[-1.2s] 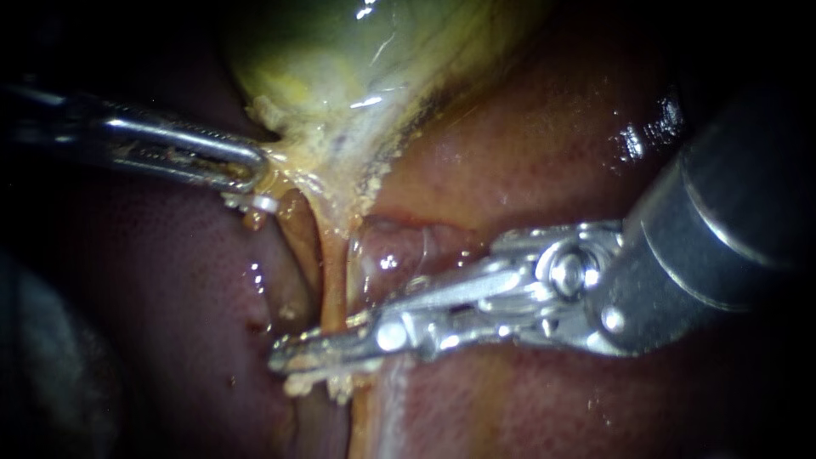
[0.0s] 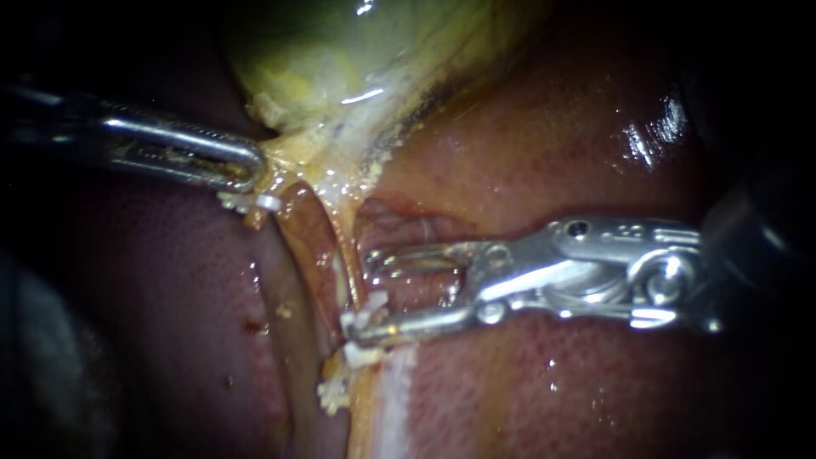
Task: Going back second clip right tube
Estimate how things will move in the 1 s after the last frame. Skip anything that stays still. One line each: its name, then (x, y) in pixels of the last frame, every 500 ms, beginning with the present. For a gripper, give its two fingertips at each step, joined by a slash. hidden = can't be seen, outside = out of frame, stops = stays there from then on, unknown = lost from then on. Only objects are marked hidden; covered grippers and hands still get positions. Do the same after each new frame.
left gripper: (265, 162)/(260, 181) (265, 162)/(260, 181) (294, 165)/(288, 184)
right gripper: (369, 263)/(349, 337) (467, 214)/(461, 306) (492, 208)/(489, 304)

